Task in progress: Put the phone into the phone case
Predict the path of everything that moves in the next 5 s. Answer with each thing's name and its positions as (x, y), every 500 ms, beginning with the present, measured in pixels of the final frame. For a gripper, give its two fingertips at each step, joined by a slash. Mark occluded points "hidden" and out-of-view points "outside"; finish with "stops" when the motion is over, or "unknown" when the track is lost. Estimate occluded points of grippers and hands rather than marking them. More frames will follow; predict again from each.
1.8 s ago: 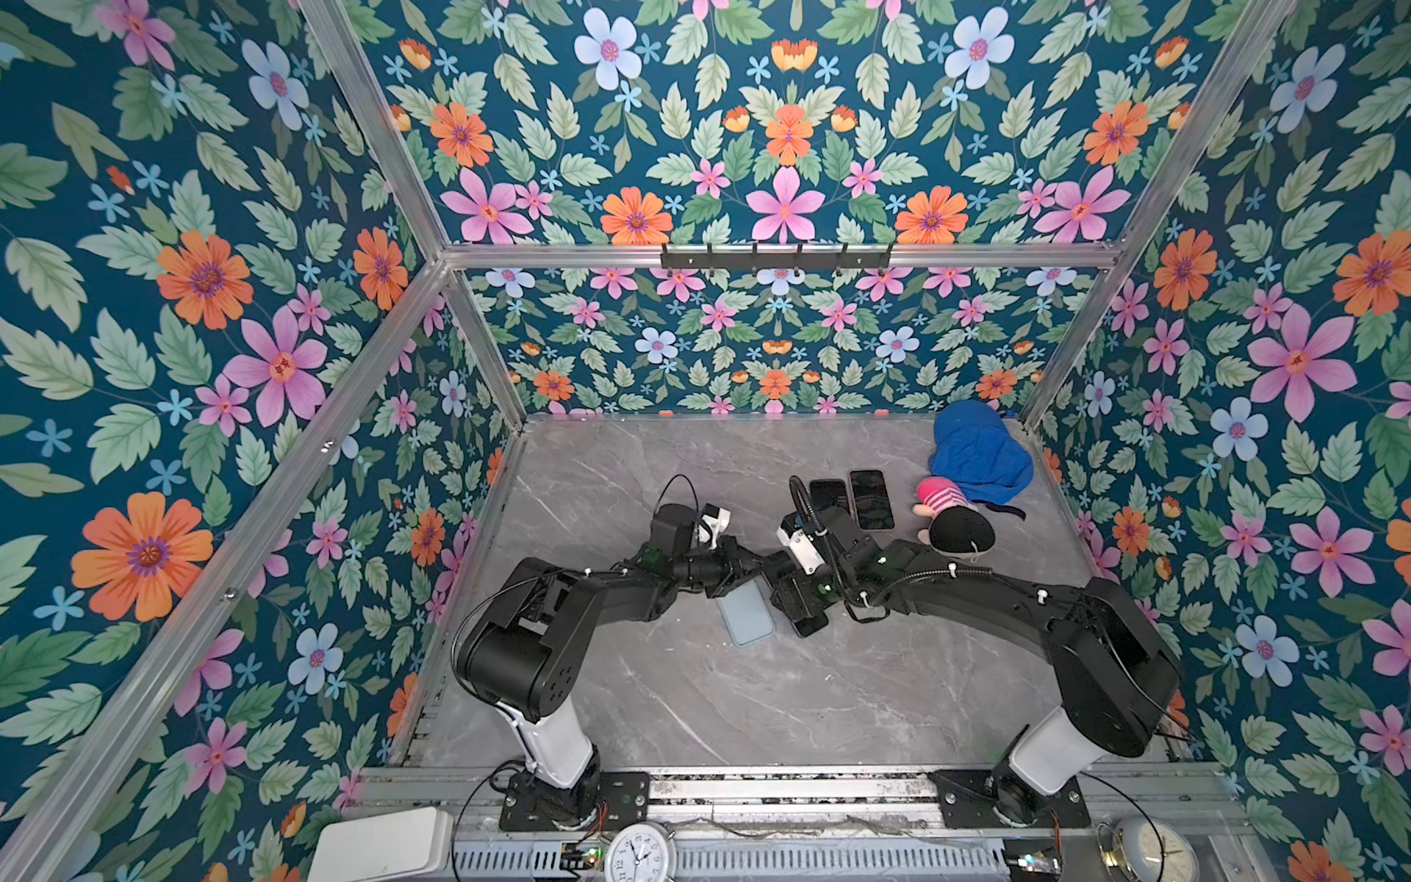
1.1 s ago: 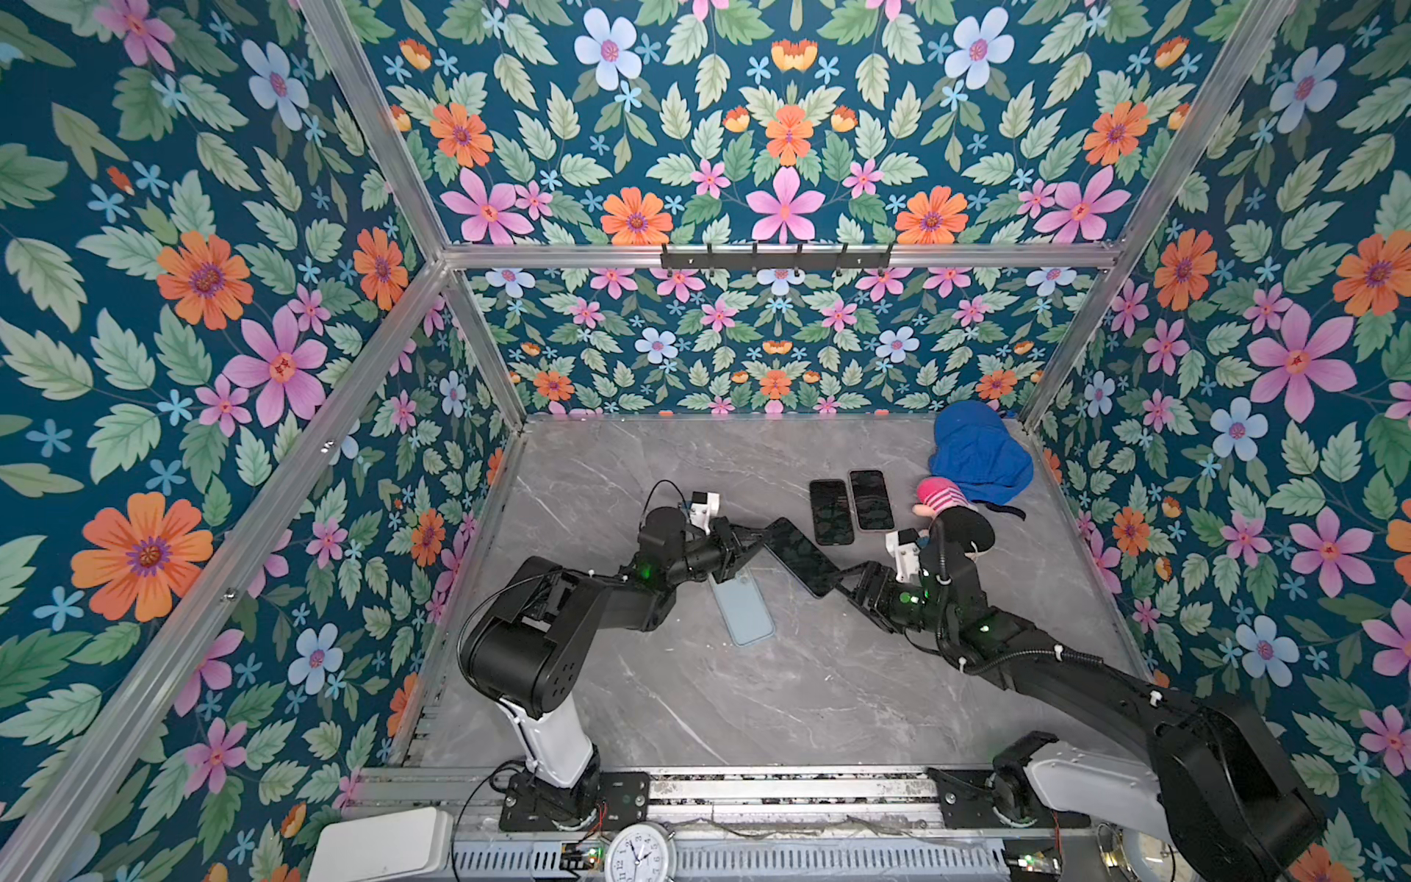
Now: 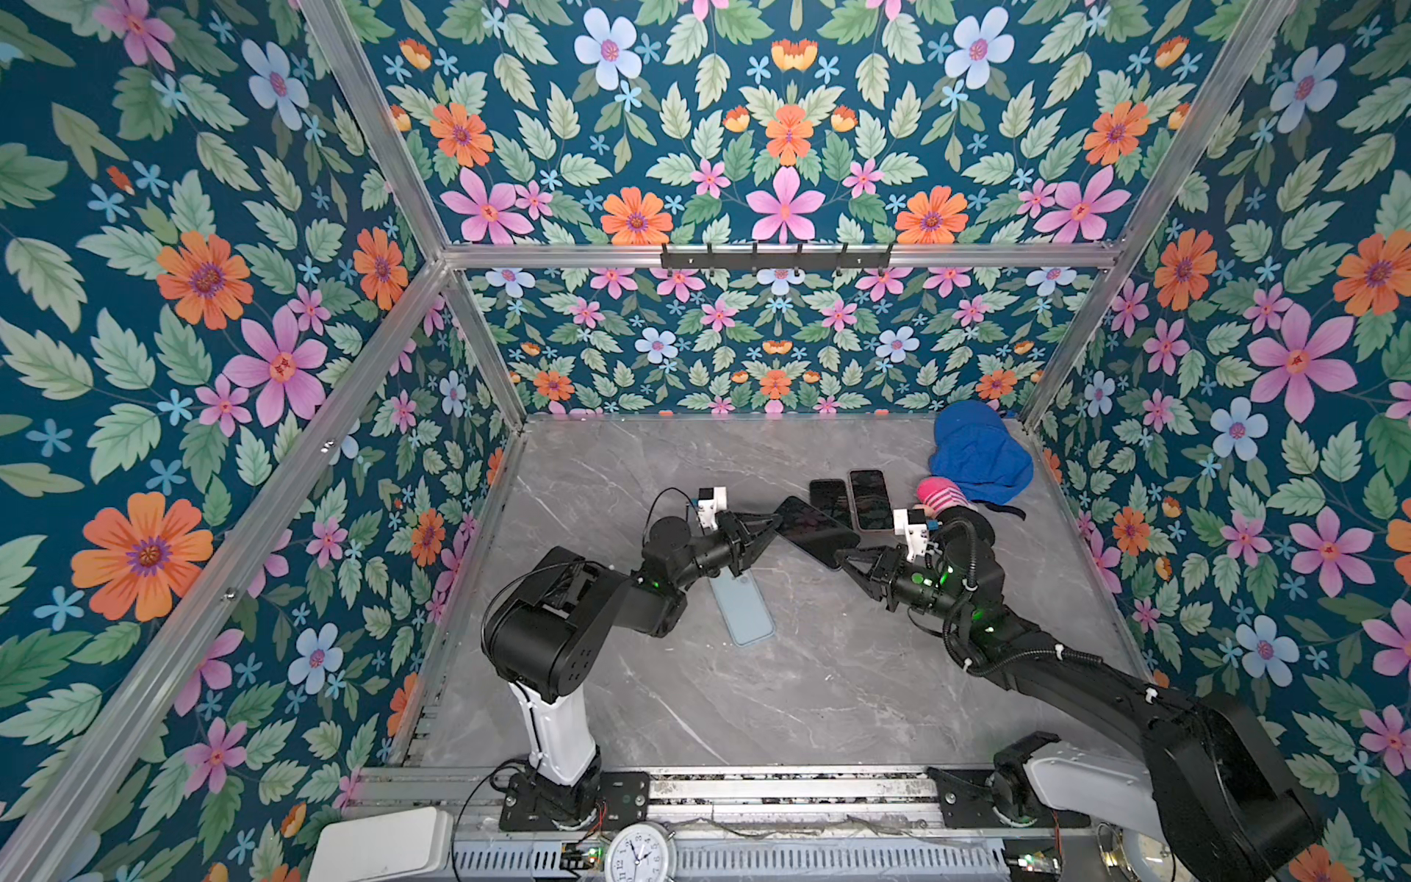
black phone: (816, 531) (816, 549) (817, 560) (805, 570) (779, 573) (761, 575) (758, 578) (756, 580) (754, 580) (758, 586) (761, 593)
robot's left gripper: (779, 524)/(780, 517) (742, 565)/(754, 542) (730, 633)/(755, 606) (750, 610)/(771, 586) (701, 581)/(723, 556) (709, 575)/(727, 552) (712, 577)/(727, 557) (714, 574)/(727, 555) (710, 568)/(725, 549) (716, 570)/(728, 555) (724, 580)/(735, 565)
robot's right gripper: (835, 554)/(835, 556) (837, 566)/(838, 567) (830, 572)/(832, 574) (832, 583)/(834, 585) (789, 576)/(790, 578) (780, 583)/(781, 585) (778, 589)/(779, 591) (778, 594)/(779, 596) (775, 593)/(776, 595) (777, 598)/(778, 600) (778, 607)/(787, 618)

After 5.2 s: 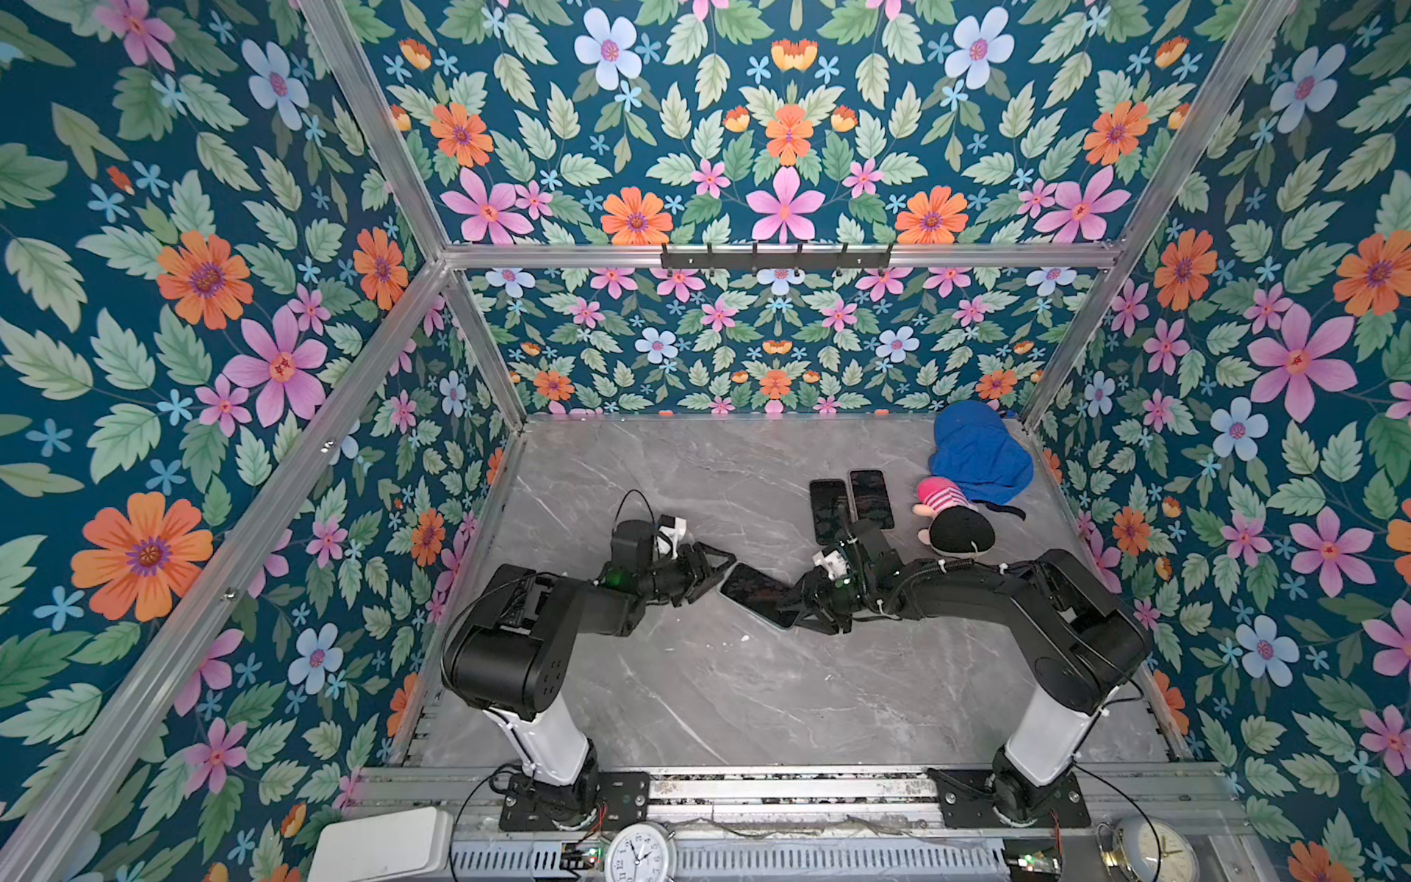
black phone: (763, 595) (780, 605) (798, 615) stops
light blue phone case: (763, 598) (780, 606) (798, 615) stops
robot's left gripper: (722, 572)/(733, 557) (716, 562)/(732, 548) (724, 572)/(741, 559) (743, 580)/(759, 569) (753, 589)/(767, 579) (758, 591)/(767, 585) (733, 585)/(753, 571) (748, 636)/(767, 626) (770, 591)/(783, 584) (766, 621)/(780, 614) (782, 644)/(791, 639)
robot's right gripper: (778, 605)/(793, 620) (789, 611)/(814, 629) (797, 616)/(841, 630) (817, 622)/(850, 631) (815, 626)/(836, 632) (824, 633)/(830, 634) (821, 618)/(840, 623) (809, 601)/(839, 603) (799, 617)/(820, 620) (813, 620)/(838, 627) (807, 634)/(827, 640)

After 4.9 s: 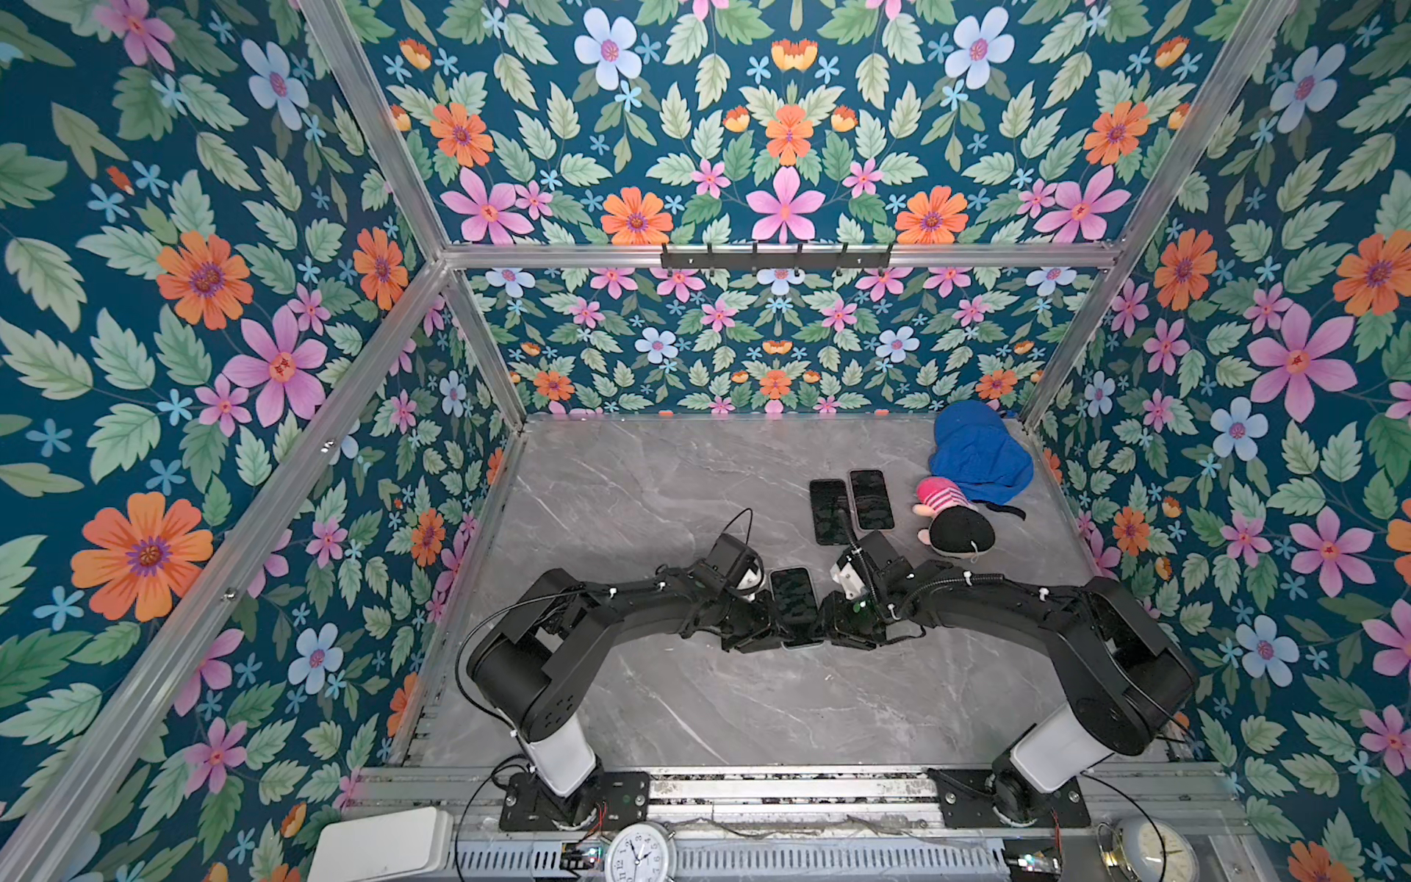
black phone: (796, 606) (796, 606) (796, 606) (796, 606) (796, 606) (796, 606) (798, 606) (798, 606) (798, 606) (785, 550) (779, 520)
light blue phone case: (796, 609) (796, 609) (796, 609) (796, 609) (796, 609) (796, 609) (798, 609) (798, 609) (798, 608) (785, 552) (779, 522)
robot's left gripper: (780, 644)/(793, 638) (785, 647)/(786, 646) (769, 645)/(783, 640) (774, 642)/(793, 635) (781, 641)/(796, 635) (780, 642)/(790, 637) (783, 643)/(784, 642) (748, 621)/(767, 614) (718, 623)/(744, 612) (721, 617)/(746, 605) (727, 610)/(751, 598)
robot's right gripper: (809, 634)/(830, 641) (804, 634)/(823, 639) (809, 629)/(831, 634) (818, 634)/(832, 636) (817, 636)/(821, 637) (819, 637)/(821, 638) (812, 629)/(833, 632) (789, 622)/(835, 624) (781, 625)/(823, 625) (778, 564)/(814, 563) (767, 529)/(802, 527)

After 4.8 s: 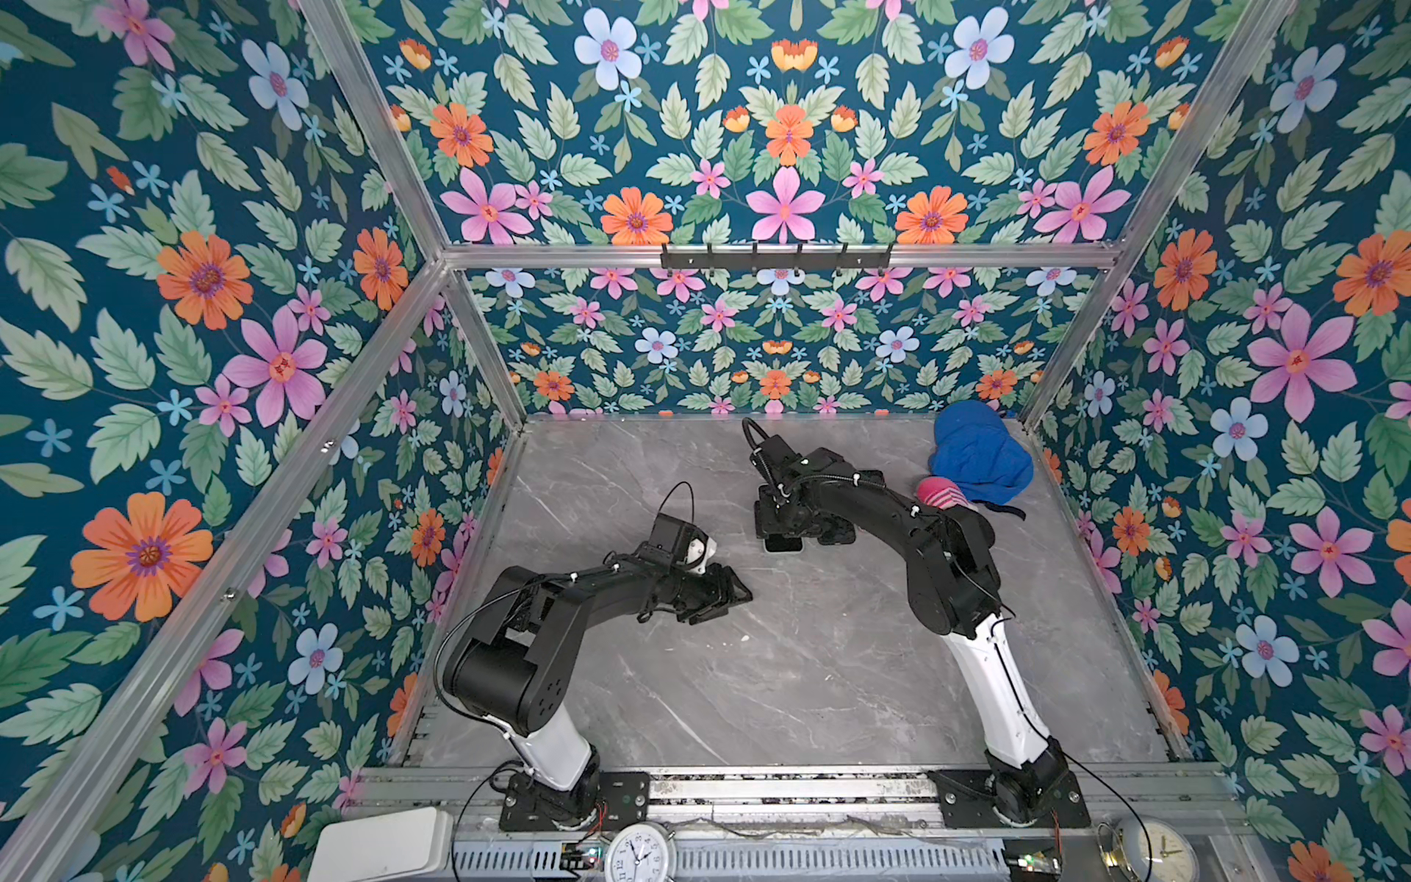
robot's left gripper: (726, 611)/(750, 599) (727, 609)/(750, 597) (700, 574)/(732, 566) (597, 568)/(652, 569) (566, 538)/(619, 534) stops
robot's right gripper: (765, 531)/(800, 530) (760, 526)/(804, 524) (785, 525)/(835, 520) (937, 550)/(989, 551) (952, 546)/(1009, 550) (942, 545)/(992, 549) (934, 538)/(982, 539) stops

